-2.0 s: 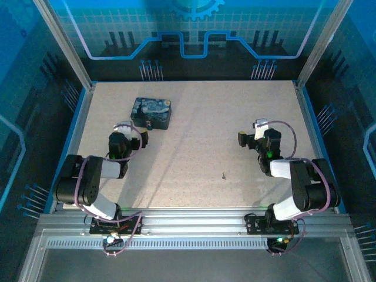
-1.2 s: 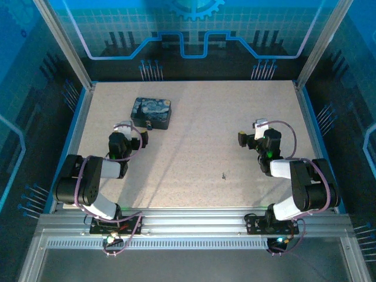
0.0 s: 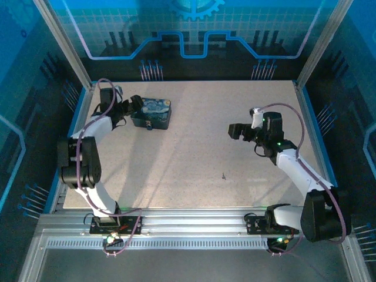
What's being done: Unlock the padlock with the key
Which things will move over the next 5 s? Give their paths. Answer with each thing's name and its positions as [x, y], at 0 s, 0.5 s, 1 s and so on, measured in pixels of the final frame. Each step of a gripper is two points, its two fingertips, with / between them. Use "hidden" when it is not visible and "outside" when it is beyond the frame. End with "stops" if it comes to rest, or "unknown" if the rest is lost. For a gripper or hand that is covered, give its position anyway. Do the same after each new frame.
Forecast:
blue Starry Night tin box: [151, 113] [151, 113] [160, 114] [180, 118] [192, 120] [196, 121] stops
small blue padlock: [149, 126] [149, 126] [159, 127] [178, 131] [188, 134] [191, 135] [191, 135] [191, 135] hidden hidden hidden
small silver key: [224, 176] [224, 176] [224, 176] [224, 176] [224, 176] hidden hidden hidden hidden [205, 142] [202, 141]
robot's left gripper: [123, 110]/[139, 102] [132, 109]/[144, 103] [142, 110]/[152, 107] [162, 114]/[171, 113] [177, 115]/[187, 116] [170, 112]/[184, 113] [165, 113]/[180, 114] [163, 117]/[177, 117] [175, 135]/[186, 131] [198, 136]/[205, 133] [203, 134]/[203, 134]
robot's right gripper: [231, 127]/[248, 126] [228, 133]/[245, 133] [227, 141]/[244, 142] [222, 160]/[237, 159] [220, 178]/[231, 177] [220, 180]/[227, 178] [222, 179]/[225, 179] [224, 177]/[224, 177] [220, 164]/[220, 164] [206, 145]/[206, 145] [204, 144]/[204, 144]

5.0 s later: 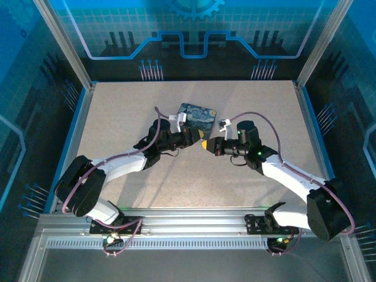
robot's left gripper: [203, 134]/[203, 134] [203, 135]/[203, 135] [203, 135]/[203, 135] [201, 136]/[203, 135] [179, 131]/[191, 129] [176, 136]/[189, 136] [179, 135]/[192, 136] [181, 135]/[193, 137] [182, 134]/[191, 136] [184, 136]/[192, 137] [189, 136]/[195, 138]
robot's right gripper: [204, 144]/[204, 144] [205, 143]/[207, 143] [204, 142]/[206, 142] [205, 142]/[205, 142] [209, 133]/[209, 133] [206, 119]/[206, 119] [204, 120]/[204, 121] [202, 123]/[202, 123] stops

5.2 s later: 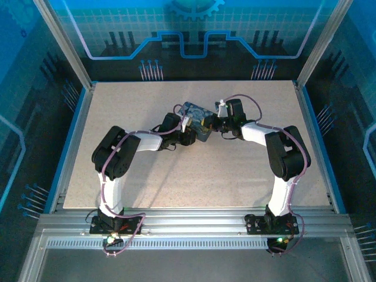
blue Starry Night tin box: [196, 122] [196, 123] [197, 124] [196, 130] [196, 132] stops
robot's left gripper: [189, 136]/[194, 137] [190, 136]/[193, 137] [194, 138]/[197, 138] [197, 144]/[199, 144] [197, 147]/[200, 146] stops
robot's right gripper: [202, 123]/[202, 124] [202, 124]/[202, 124] [205, 124]/[205, 124] [210, 146]/[210, 146] [209, 158]/[209, 158] [207, 157]/[207, 157] [206, 153]/[206, 153] stops

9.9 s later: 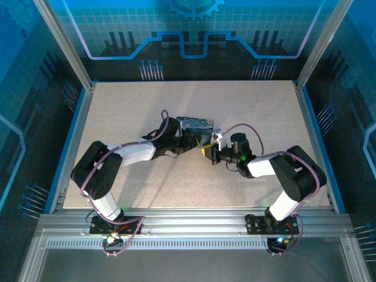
robot's right gripper: [202, 149]/[202, 149] [202, 148]/[202, 148] [204, 151]/[204, 151] [206, 151]/[206, 151] [206, 150]/[206, 150] [205, 150]/[205, 150] [204, 150]/[205, 150] [205, 150]/[205, 150] [204, 148]/[204, 148] [205, 146]/[205, 146] [211, 144]/[211, 144]

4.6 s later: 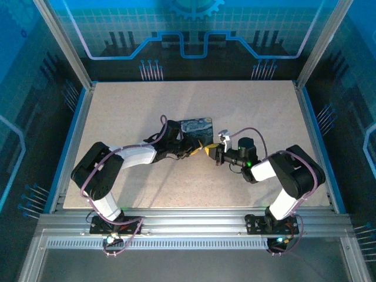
small silver key: [203, 147] hidden hidden hidden [205, 126] [203, 128] [201, 132] [199, 135] [199, 136] stops
robot's left gripper: [198, 149]/[200, 147] [195, 152]/[198, 150] [192, 154]/[196, 152] [189, 145]/[197, 141] [197, 131]/[200, 125] [202, 130]/[204, 125] [203, 127]/[203, 127] [200, 129]/[200, 129] [201, 134]/[201, 134] stops
robot's right gripper: [206, 148]/[206, 148] [212, 144]/[212, 143] [213, 144]/[213, 144] [212, 140]/[212, 140] [210, 133]/[210, 133] [208, 132]/[208, 132] [206, 133]/[206, 133] [205, 135]/[209, 132] [201, 144]/[202, 140] stops

